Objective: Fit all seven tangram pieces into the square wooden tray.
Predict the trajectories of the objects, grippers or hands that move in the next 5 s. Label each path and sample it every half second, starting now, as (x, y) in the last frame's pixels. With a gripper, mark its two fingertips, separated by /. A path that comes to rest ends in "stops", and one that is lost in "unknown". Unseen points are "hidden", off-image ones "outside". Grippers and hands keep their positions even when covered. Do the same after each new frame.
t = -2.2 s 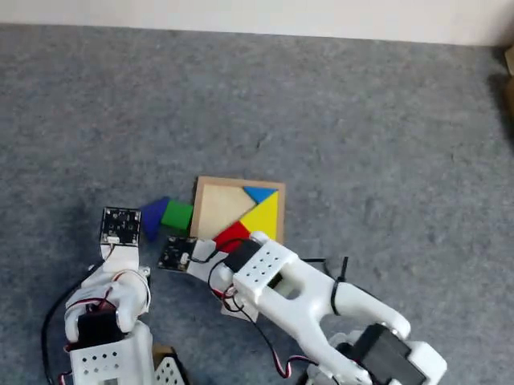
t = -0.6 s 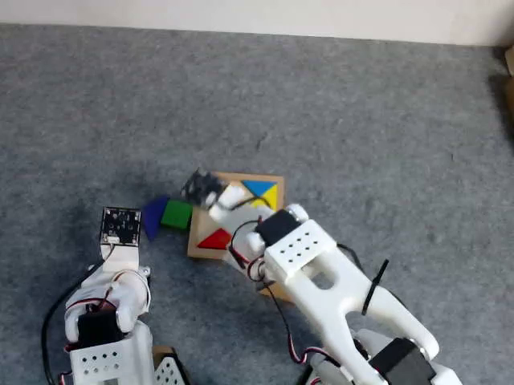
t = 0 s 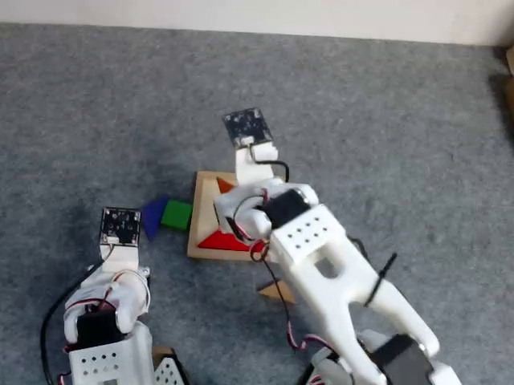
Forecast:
orange parallelogram: (234, 196) (225, 197) (224, 206) (225, 207) hidden hidden hidden hidden hidden (241, 207) (239, 205)
right gripper: (245, 197)/(230, 201) (235, 194)/(225, 203) (232, 200)/(227, 213) (238, 203)/(229, 215) (247, 210)/(236, 219) (252, 218)/(241, 228) (248, 222)/(238, 231) (247, 213)/(236, 221) (247, 204)/(235, 211) (246, 197)/(233, 203) (245, 195)/(232, 201)

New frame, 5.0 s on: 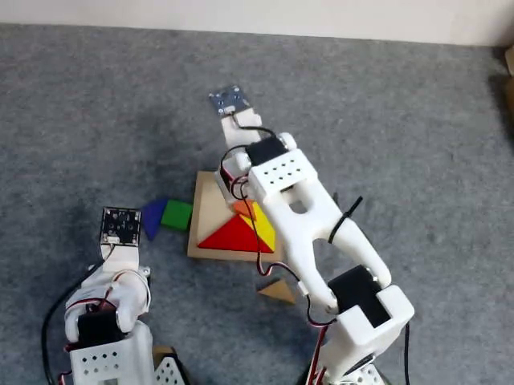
orange parallelogram: (239, 205) (236, 195) (235, 193) (234, 192) hidden hidden hidden hidden hidden hidden (222, 216)
right gripper: (245, 195)/(232, 201) (246, 192)/(233, 199) (246, 191)/(233, 197) (240, 197)/(228, 204) (229, 209)/(218, 218) (220, 217)/(210, 227) (222, 206)/(211, 215) (225, 194)/(212, 204) (227, 190)/(215, 199) (229, 203)/(217, 212) (223, 206)/(212, 216)

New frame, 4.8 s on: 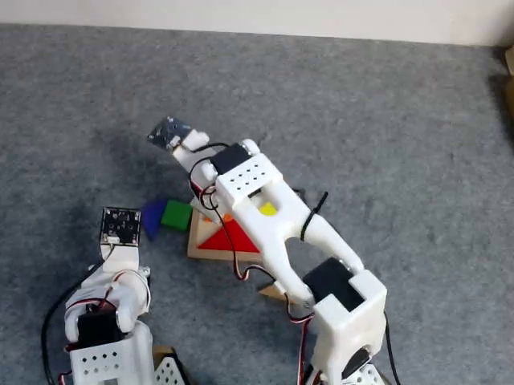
orange parallelogram: (224, 215) (219, 218) hidden (230, 220) (226, 222) (219, 227) (212, 231) stops
right gripper: (226, 204)/(214, 213) (219, 209)/(208, 219) (220, 223)/(211, 234) (229, 215)/(219, 225) (234, 209)/(223, 219) (232, 215)/(222, 225) (230, 220)/(221, 230) (262, 244)/(248, 255) (281, 271)/(262, 287) (285, 280)/(266, 294) (287, 289)/(271, 301)

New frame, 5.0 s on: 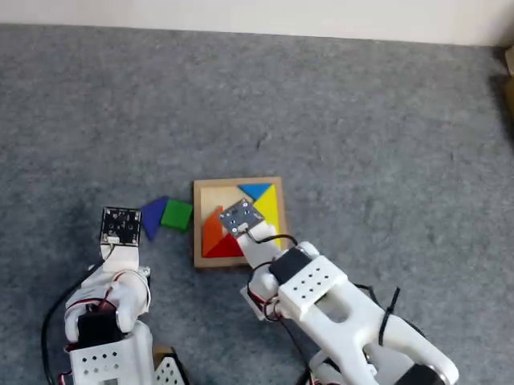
right gripper: (287, 289)/(271, 301) (291, 295)/(277, 308) (294, 299)/(282, 311) (302, 287)/(290, 296) (311, 283)/(300, 291) (305, 312)/(290, 324) (296, 344)/(279, 363) (296, 346)/(279, 365) (296, 349)/(282, 365) (299, 341)/(287, 354) (293, 288)/(281, 298)

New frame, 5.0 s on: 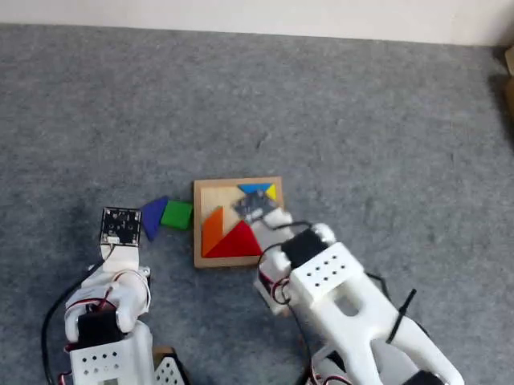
left gripper: (126, 282)/(120, 282) (126, 282)/(120, 282) (126, 282)/(120, 282) (126, 282)/(120, 282) (126, 282)/(120, 282) (126, 282)/(120, 282) (123, 281)/(117, 281) (109, 275)/(103, 275) (102, 260)/(95, 259) (123, 243)/(111, 229) (158, 242)/(143, 210)
right gripper: (292, 285)/(280, 294) (271, 258)/(259, 265) (250, 232)/(237, 237) (239, 215)/(225, 219) (241, 211)/(227, 215) (240, 211)/(225, 215) (247, 219)/(231, 225) (308, 250)/(294, 252) (346, 275)/(334, 275) (348, 284)/(339, 283) (350, 282)/(342, 280)

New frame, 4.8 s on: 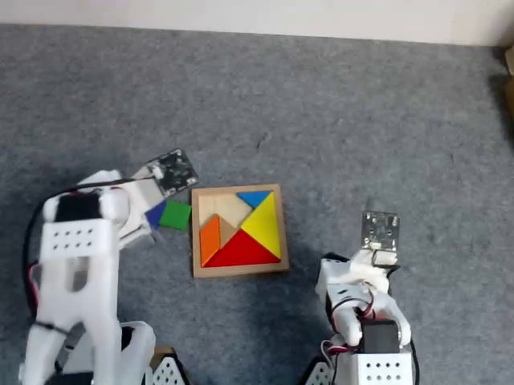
green square: (175, 216) (175, 216) (175, 216) (175, 216) (177, 217) (177, 217) (176, 218) (172, 213) (210, 209) (229, 210) (237, 212)
left gripper: (153, 241)/(134, 213) (165, 243)/(156, 206) (170, 242)/(164, 203) (173, 240)/(169, 201) (172, 231)/(169, 202) (177, 234)/(171, 203) (185, 235)/(174, 206) (181, 226)/(171, 200) (225, 219)/(206, 197) (248, 219)/(221, 197) (258, 216)/(226, 195)

